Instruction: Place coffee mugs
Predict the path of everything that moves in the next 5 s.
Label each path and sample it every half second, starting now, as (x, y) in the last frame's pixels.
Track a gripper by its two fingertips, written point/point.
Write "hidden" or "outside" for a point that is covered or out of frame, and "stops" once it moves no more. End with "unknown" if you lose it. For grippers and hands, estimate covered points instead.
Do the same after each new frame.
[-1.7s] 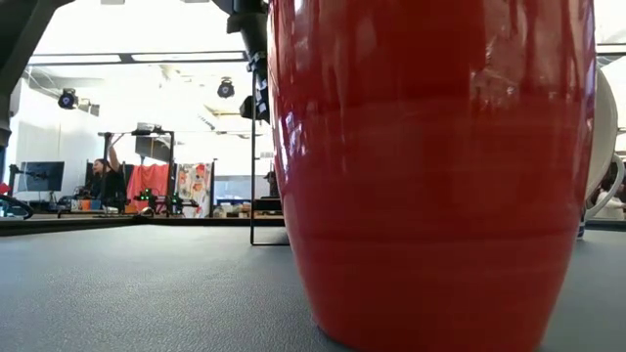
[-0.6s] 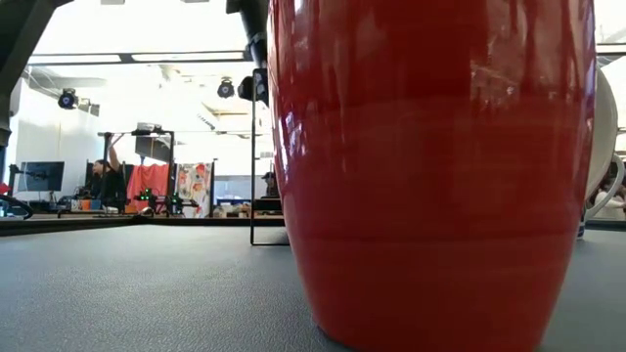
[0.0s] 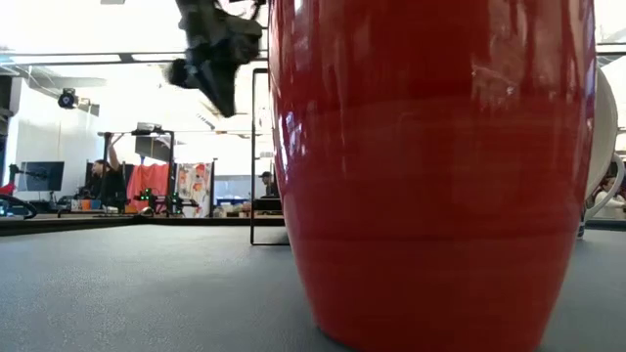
robot's left gripper: (226, 117)/(228, 116) (189, 97)/(190, 95) (187, 89)/(186, 87) (179, 94)/(178, 91) (173, 105)/(172, 103) (181, 117)/(180, 116) (179, 116)/(178, 114) (174, 113)/(173, 111) (178, 113)/(178, 111) (173, 110)/(172, 108) (171, 110)/(170, 107)
robot's right gripper: (449, 111)/(452, 113) (449, 111)/(452, 113) (444, 109)/(447, 111) (417, 94)/(420, 97) (497, 125)/(503, 128) (523, 132)/(529, 135) (546, 177)/(558, 178) (547, 193)/(548, 193) (490, 147)/(490, 147) (440, 141)/(440, 141) (419, 164)/(419, 165)

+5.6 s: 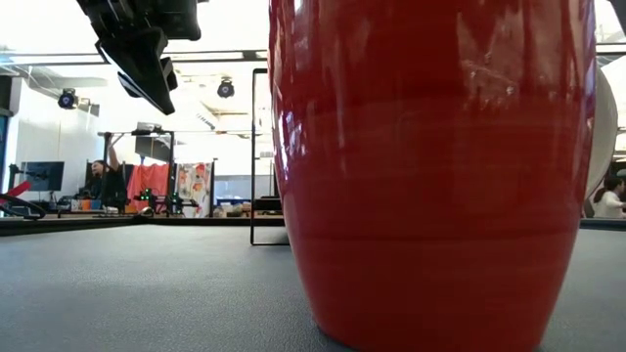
robot's right gripper: (392, 170)/(393, 170) (384, 169)/(385, 169) (381, 168)/(382, 168) (383, 168)/(384, 169) (382, 167)/(386, 169) (385, 145)/(392, 148) (391, 144)/(397, 145) (392, 144)/(399, 145) (398, 156)/(404, 156) (393, 155)/(393, 155) (391, 156)/(391, 156)

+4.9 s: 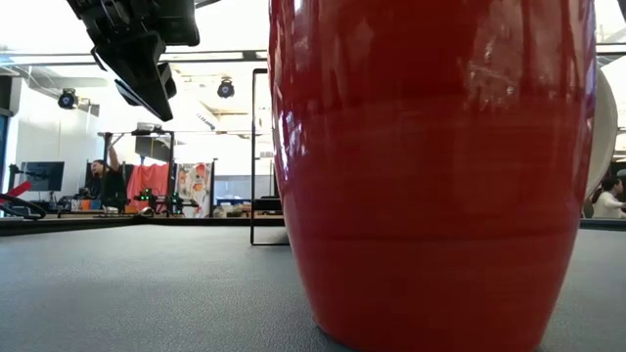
robot's left gripper: (167, 118)/(166, 115) (166, 117)/(165, 115) (166, 118)/(165, 115) (167, 118)/(166, 116) (166, 118)/(164, 115) (165, 117)/(164, 115) (160, 117)/(158, 115) (154, 115)/(153, 112) (135, 113)/(132, 110) (125, 114)/(123, 111) (140, 101)/(138, 97)
robot's right gripper: (389, 156)/(390, 156) (385, 156)/(385, 156) (387, 157)/(387, 157) (384, 156)/(387, 157) (385, 156)/(388, 157) (388, 149)/(391, 150) (393, 150)/(396, 150) (387, 129)/(391, 130) (432, 64)/(435, 67) outside outside

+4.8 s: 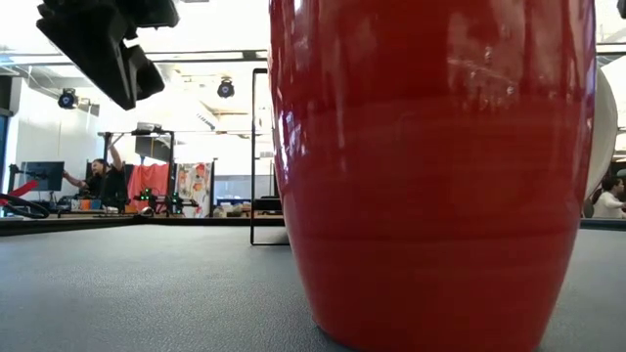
robot's left gripper: (128, 106)/(125, 102) (154, 76)/(152, 70) (169, 61)/(166, 54) (160, 53)/(157, 46) (139, 58)/(136, 51) (115, 69)/(112, 64) (109, 87)/(106, 84) (93, 102)/(90, 100) (95, 117)/(93, 114) (105, 120)/(104, 118) (99, 125)/(98, 123)
robot's right gripper: outside outside outside outside outside outside (604, 133)/(605, 133) (517, 150)/(517, 150) (469, 157)/(470, 157) (419, 150)/(419, 151) (404, 153)/(405, 153)

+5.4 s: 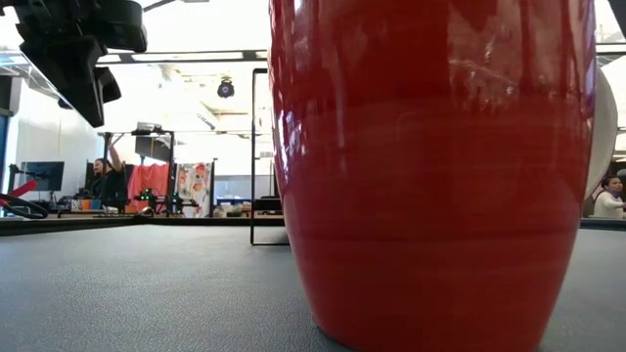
robot's right gripper: (390, 154)/(390, 154) (384, 157)/(385, 157) (381, 158)/(381, 158) (392, 159)/(392, 159) (393, 160)/(393, 160) (392, 160)/(392, 160) (391, 159)/(392, 160) (391, 159)/(392, 160) (390, 158)/(392, 160) (386, 156)/(390, 158) (377, 133)/(381, 136)

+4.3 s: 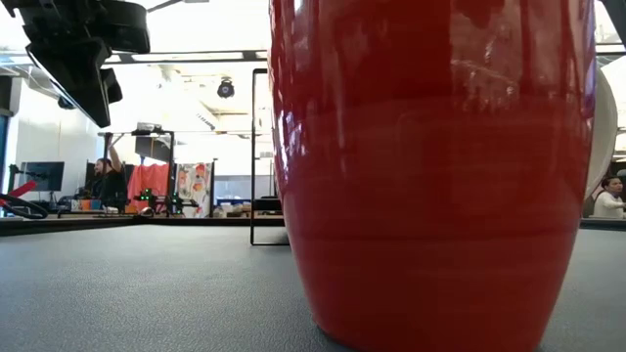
robot's left gripper: (105, 125)/(104, 123) (104, 127)/(103, 125) (104, 127)/(103, 125) (104, 125)/(103, 123) (107, 108)/(107, 106) (116, 108)/(116, 105) (134, 94)/(134, 91) (131, 80)/(131, 76) (119, 79)/(119, 74) (117, 79)/(116, 75) (108, 76)/(107, 72)
robot's right gripper: (388, 158)/(393, 160) (385, 145)/(389, 147) (379, 125)/(383, 128) (382, 111)/(386, 114) (397, 54)/(401, 59) (430, 15)/(434, 22) (439, 37)/(444, 44) (469, 72)/(472, 78) (445, 67)/(446, 69) (411, 85)/(424, 96) (405, 100)/(426, 113)

